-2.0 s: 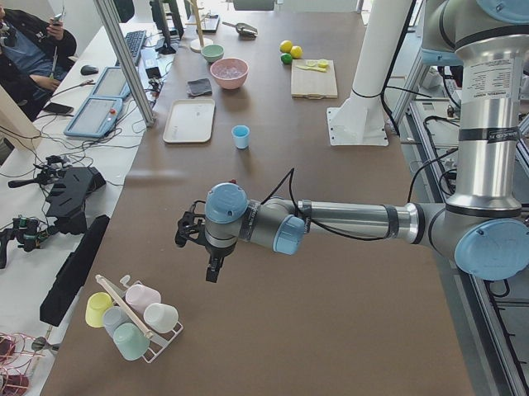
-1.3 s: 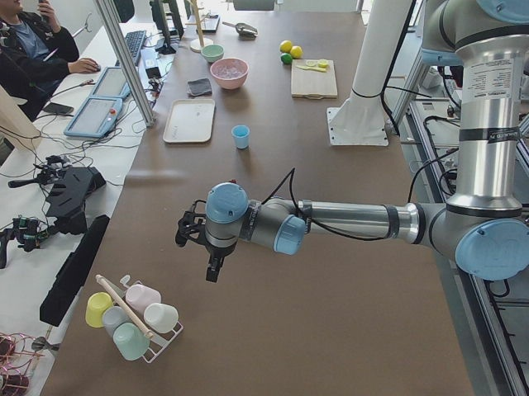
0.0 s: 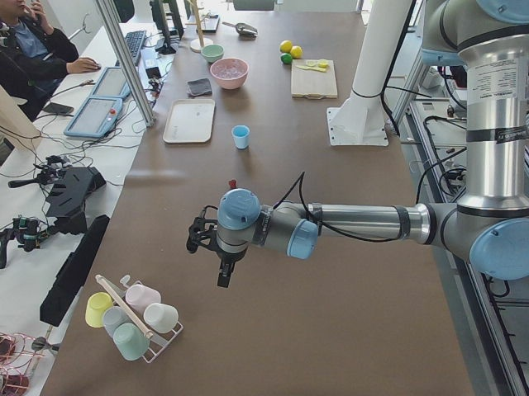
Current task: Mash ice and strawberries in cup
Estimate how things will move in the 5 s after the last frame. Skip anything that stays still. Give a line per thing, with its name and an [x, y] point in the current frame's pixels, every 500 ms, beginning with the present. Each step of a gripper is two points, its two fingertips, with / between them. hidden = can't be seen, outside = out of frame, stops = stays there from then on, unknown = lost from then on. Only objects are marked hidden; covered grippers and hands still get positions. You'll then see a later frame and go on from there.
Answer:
robot's right gripper: outside outside [257, 4]/outside [248, 24]/[241, 16] [246, 47]/[237, 38] [242, 63]/[231, 53] [237, 67]/[228, 57] [236, 69]/[228, 60] [235, 73]/[227, 64] [236, 76]/[231, 69] [236, 76]/[233, 71]

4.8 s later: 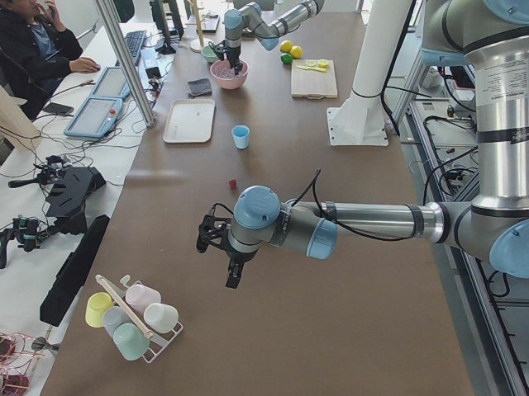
clear ice cube: [232, 73] [232, 73] [232, 72] [232, 79] [233, 95] [234, 111] [238, 119] [239, 124] [238, 126] hidden hidden
robot's right gripper: [237, 77]/[232, 71] [235, 74]/[233, 71] [232, 72]/[231, 69] [232, 84]/[232, 82] [232, 100]/[233, 98] [234, 114]/[235, 111] [240, 123]/[241, 120] [239, 127]/[241, 124] [238, 129]/[239, 125] [237, 125]/[241, 115] [237, 97]/[237, 86]

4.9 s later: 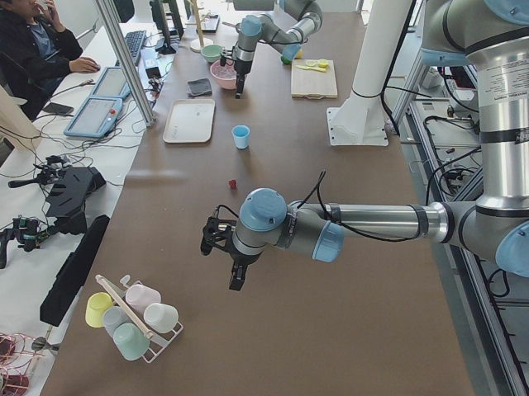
robot's right gripper: [237, 101]/[237, 90] [233, 78]/[231, 67] [230, 74]/[227, 63] [231, 76]/[226, 65] [232, 77]/[225, 67] [230, 75]/[227, 71] [229, 75]/[226, 70] [227, 74]/[224, 69] [228, 77]/[225, 71] [229, 80]/[224, 72] [226, 81]/[224, 76]

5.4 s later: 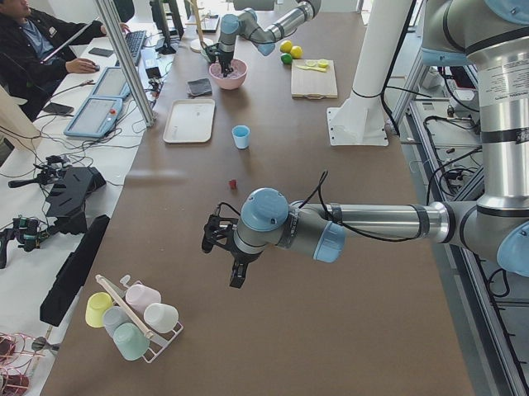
clear ice cube: [227, 74] [228, 73] [229, 81] [231, 106] [236, 123] hidden hidden hidden hidden hidden hidden
robot's right gripper: [225, 79]/[223, 76] [225, 72]/[224, 69] [228, 83]/[228, 80] [229, 111]/[230, 109] [236, 128]/[237, 125] [239, 130]/[241, 125] [237, 112]/[238, 100] [231, 87]/[230, 75] [230, 75]/[226, 63] [231, 76]/[226, 66] [230, 77]/[226, 68]

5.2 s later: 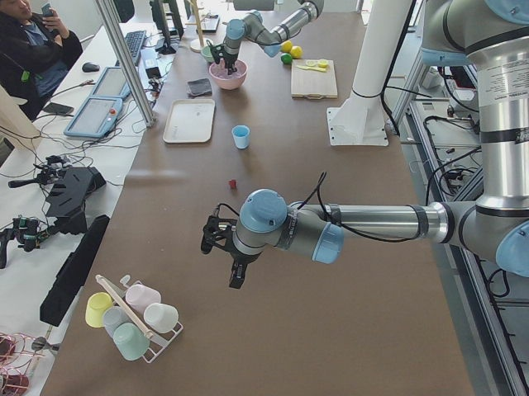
clear ice cube: [231, 73] [229, 71] [227, 70] [227, 78] [231, 99] hidden hidden hidden hidden hidden hidden
robot's left gripper: [233, 280]/[240, 249] [233, 279]/[240, 249] [232, 279]/[239, 249] [232, 279]/[239, 249] [232, 280]/[239, 249] [233, 280]/[239, 249] [232, 279]/[239, 249] [225, 272]/[233, 242] [209, 245]/[218, 218] [206, 210]/[213, 188] [214, 193]/[220, 173]
robot's right gripper: [230, 77]/[226, 70] [227, 77]/[225, 73] [224, 73]/[222, 69] [224, 77]/[223, 73] [229, 105]/[230, 102] [235, 122]/[236, 119] [238, 128]/[240, 124] [239, 128]/[243, 118] [240, 98]/[241, 89] [237, 42]/[235, 37] outside

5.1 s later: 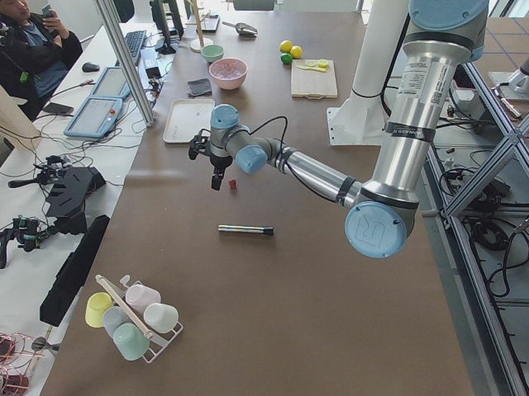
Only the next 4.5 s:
red strawberry: [232, 184] [232, 184] [232, 184] [232, 184] [232, 184] [232, 184] [229, 180] [224, 174] [224, 145] [224, 123]
robot's left gripper: [216, 190]/[222, 171] [235, 187]/[241, 170] [236, 190]/[241, 175] [228, 191]/[234, 176] [227, 189]/[233, 176] [228, 189]/[234, 177] [230, 188]/[233, 182] [224, 179]/[227, 174] [213, 145]/[216, 140] [227, 126]/[229, 121]

